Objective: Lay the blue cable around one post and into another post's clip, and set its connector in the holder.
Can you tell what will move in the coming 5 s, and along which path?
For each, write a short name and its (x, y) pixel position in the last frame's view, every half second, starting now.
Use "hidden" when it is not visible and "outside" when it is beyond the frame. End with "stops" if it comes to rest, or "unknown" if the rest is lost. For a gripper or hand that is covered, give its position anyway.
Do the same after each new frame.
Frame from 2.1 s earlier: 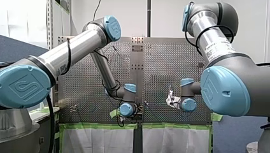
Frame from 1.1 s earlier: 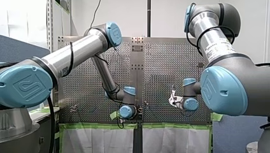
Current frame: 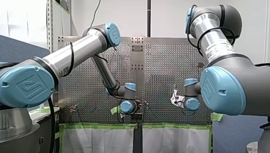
robot's left gripper: (139, 106) (138, 107) (140, 110) (144, 103) (145, 103) (145, 103) (144, 100) (146, 96) (138, 90) (130, 78) (122, 66)

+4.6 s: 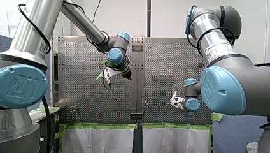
robot's left gripper: (129, 76) (119, 63) (105, 50) (103, 41) (107, 53) (103, 51) (105, 52) (106, 53) (107, 48) (108, 51) (108, 53)
robot's right gripper: (182, 104) (182, 104) (182, 105) (183, 105) (182, 105) (182, 105) (182, 105) (182, 105) (182, 105) (184, 106) (188, 100)

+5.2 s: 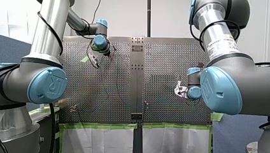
blue cable with connector: (127, 87) (129, 85) (130, 84) (133, 81) stops
robot's right gripper: (187, 95) (186, 79) (192, 71) (202, 58) (212, 65) (206, 65) (201, 66) (198, 67) (199, 64) (203, 67) (203, 66)

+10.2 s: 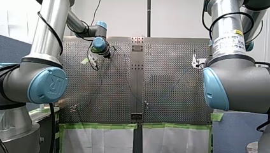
robot's left gripper: (108, 55) (108, 55) (108, 55) (105, 52) (107, 51) (108, 51) (108, 47) (108, 39) (111, 36) (110, 36) (108, 36)

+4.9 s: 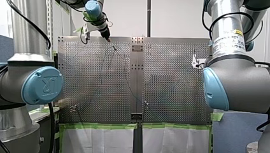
robot's left gripper: (108, 36) (108, 36) (106, 38) (105, 40) (105, 40) (106, 40) (107, 40) (109, 41) (116, 52) (120, 71) (121, 91)

